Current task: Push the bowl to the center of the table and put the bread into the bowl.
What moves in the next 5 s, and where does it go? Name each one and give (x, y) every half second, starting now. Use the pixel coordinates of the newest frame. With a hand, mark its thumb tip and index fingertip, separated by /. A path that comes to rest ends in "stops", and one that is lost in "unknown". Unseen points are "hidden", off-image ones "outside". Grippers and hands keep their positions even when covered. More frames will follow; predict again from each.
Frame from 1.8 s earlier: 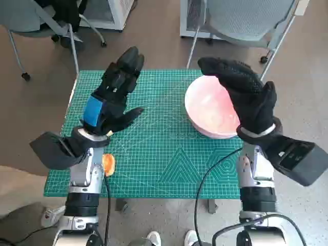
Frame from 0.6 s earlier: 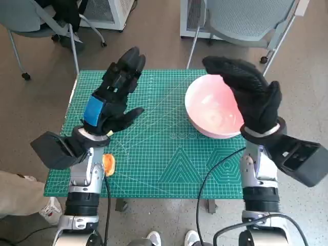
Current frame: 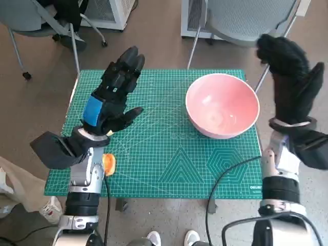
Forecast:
pink bowl: (221, 106) (221, 106) (221, 106) (221, 106) (221, 106) (221, 106) (219, 106) (216, 106) (206, 106) (196, 107) (190, 107)
hand on the left: (142, 109)/(142, 56) (142, 109)/(142, 56) (142, 109)/(141, 56) (141, 109)/(141, 56) (140, 109)/(140, 56) (139, 109)/(138, 56) (138, 109)/(137, 55) stops
hand on the right: (321, 64)/(261, 38) (318, 61)/(271, 46) (316, 59)/(281, 54) (307, 67)/(276, 65) (301, 73)/(272, 74) (299, 78)/(271, 79) (292, 84)/(265, 85) (283, 88)/(258, 90) (268, 89)/(246, 92) (256, 89)/(236, 93) (248, 89)/(229, 93)

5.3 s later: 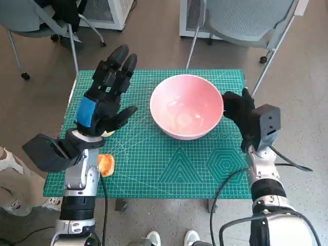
pink bowl: (187, 107) (179, 108) (174, 108) (170, 109) stops
hand on the left: (136, 108)/(134, 55) (137, 108)/(134, 55) (137, 108)/(134, 55) (137, 107)/(134, 55) (137, 108)/(134, 57) (137, 108)/(135, 57) (135, 109)/(132, 57) (134, 110)/(131, 57) (130, 125)/(129, 69) (122, 157)/(123, 93) (106, 170)/(101, 105)
hand on the right: (245, 89)/(225, 93) (237, 89)/(218, 94) (232, 90)/(214, 94) (228, 90)/(210, 95) (226, 91)/(208, 95) (232, 87)/(211, 90) (250, 74)/(218, 71) (259, 80)/(209, 64) (261, 89)/(203, 69) (261, 87)/(202, 68) (256, 86)/(197, 68)

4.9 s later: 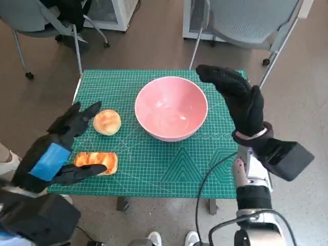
long ridged bread: (93, 165) (93, 165) (93, 165) (93, 165) hidden hidden hidden (94, 157) (93, 155) (94, 159) (97, 154)
hand on the left: (106, 168)/(100, 103) (105, 177)/(103, 117) (100, 179)/(108, 129) (96, 180)/(111, 137) (95, 178)/(111, 139) (94, 176)/(111, 139) (93, 174)/(111, 140) (94, 171)/(112, 138) (94, 169)/(113, 139) (97, 173)/(114, 147) (102, 169)/(120, 143)
hand on the right: (256, 86)/(197, 68) (256, 87)/(198, 69) (254, 86)/(196, 69) (253, 86)/(195, 69) (253, 87)/(195, 71) (252, 87)/(194, 72) stops

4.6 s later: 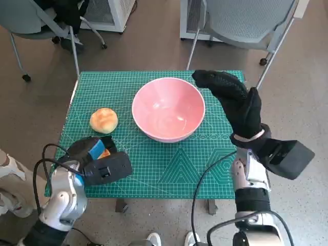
long ridged bread: (94, 160) (97, 152) (101, 144) (108, 124) (115, 104) (126, 93) (140, 88) (148, 85) hidden hidden (167, 112)
hand on the left: (97, 173)/(115, 148) (104, 167)/(121, 142) (110, 161)/(127, 136) (118, 141)/(135, 115) (126, 120)/(144, 94) (137, 109)/(155, 84) (149, 103)/(167, 80) (157, 100)/(176, 80) (159, 102)/(183, 76) (160, 104)/(189, 68) (158, 97)/(187, 55)
hand on the right: (253, 88)/(194, 74) (254, 88)/(195, 73) (255, 87)/(196, 73) (257, 85)/(197, 71) (258, 84)/(197, 69) (258, 81)/(198, 66) (259, 78)/(199, 63) (258, 75)/(198, 61) (257, 73)/(198, 60) stops

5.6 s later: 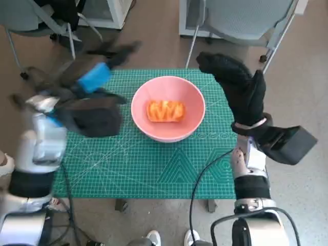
hand on the left: (126, 100)/(139, 45) (104, 110)/(110, 54) (103, 122)/(114, 74) (100, 127)/(113, 79) (99, 129)/(111, 85) (98, 130)/(109, 91) (98, 132)/(108, 97) (100, 133)/(110, 100) (102, 133)/(112, 100) (104, 130)/(114, 98) (105, 129)/(116, 100)

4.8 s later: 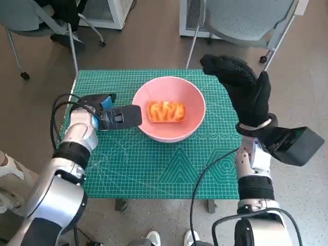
round bread bun: hidden (104, 119) (103, 119) (102, 118) (100, 115) (106, 85) (119, 68) (132, 69) (155, 82) (159, 83) (160, 112)
hand on the left: (105, 129)/(115, 96) (105, 131)/(117, 106) (105, 130)/(115, 110) (104, 130)/(114, 108) (102, 127)/(112, 104) (109, 99)/(121, 76) (122, 86)/(135, 61) (135, 87)/(149, 63) (158, 98)/(173, 77) (162, 99)/(176, 79) (160, 105)/(180, 84)

